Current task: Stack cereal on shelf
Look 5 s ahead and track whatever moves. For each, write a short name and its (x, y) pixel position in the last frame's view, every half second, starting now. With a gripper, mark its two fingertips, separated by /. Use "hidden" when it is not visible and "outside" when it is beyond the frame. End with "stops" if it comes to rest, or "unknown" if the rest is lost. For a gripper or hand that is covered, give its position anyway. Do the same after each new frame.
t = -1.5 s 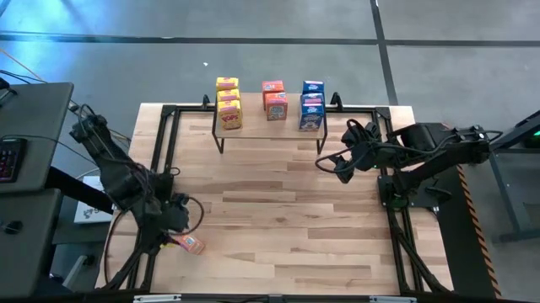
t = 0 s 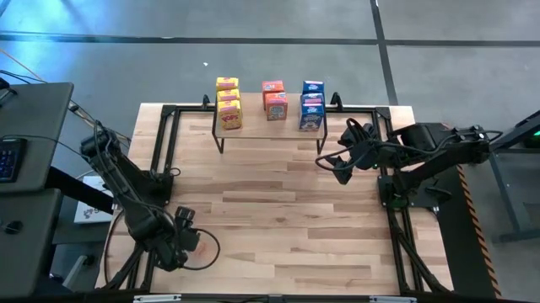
red cereal box: (189, 242) (190, 242) (193, 238) (216, 225) (245, 186) (257, 143) (269, 124) (276, 121) stops
robot's left gripper: (189, 234)/(183, 249) (191, 234)/(185, 247) (191, 235)/(188, 244) (212, 223)/(209, 232) (241, 180)/(239, 190) (249, 133)/(249, 142) (258, 116)/(259, 126) (268, 115)/(268, 124) stops
robot's right gripper: (326, 158)/(337, 143) (326, 159)/(337, 144) (326, 160)/(337, 145) (323, 162)/(334, 147) (316, 166)/(327, 150) (313, 163)/(325, 148) (313, 162)/(324, 146) (316, 157)/(327, 140) (324, 167)/(333, 149) (335, 169)/(341, 152) (339, 175)/(343, 159)

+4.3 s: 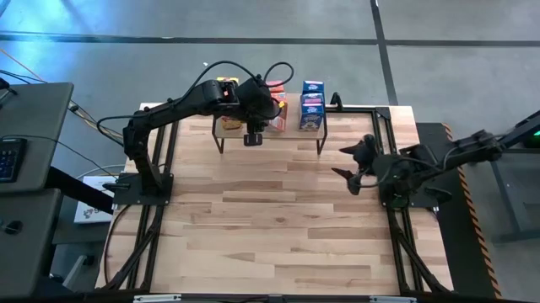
robot's right gripper: (331, 168)/(339, 151) (339, 169)/(345, 154) (338, 181)/(340, 165) (341, 199)/(337, 182) stops

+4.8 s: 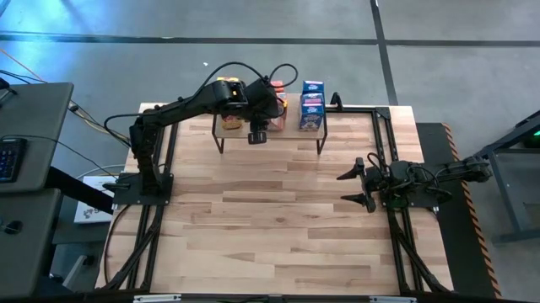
robot's left gripper: (267, 114)/(267, 123) (267, 115)/(268, 124) (268, 113)/(268, 125) (269, 110)/(270, 123) (267, 104)/(268, 118) (254, 104)/(257, 117) (256, 114)/(259, 127) (262, 112)/(264, 125) (262, 109)/(264, 122) (256, 116)/(259, 130) (267, 127)/(268, 141)

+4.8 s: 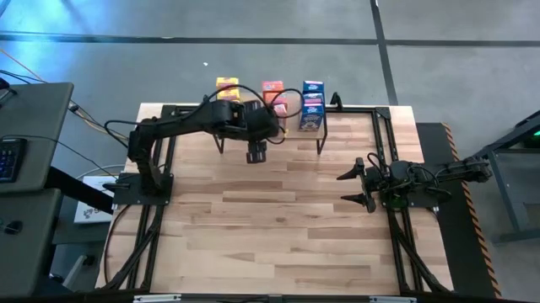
robot's left gripper: (263, 125)/(265, 139) (271, 127)/(272, 140) (269, 122)/(271, 135) (267, 120)/(268, 134) (256, 129)/(258, 144) (233, 138)/(236, 153) (216, 158)/(216, 172) (214, 168)/(213, 181) (214, 171)/(213, 184) stops

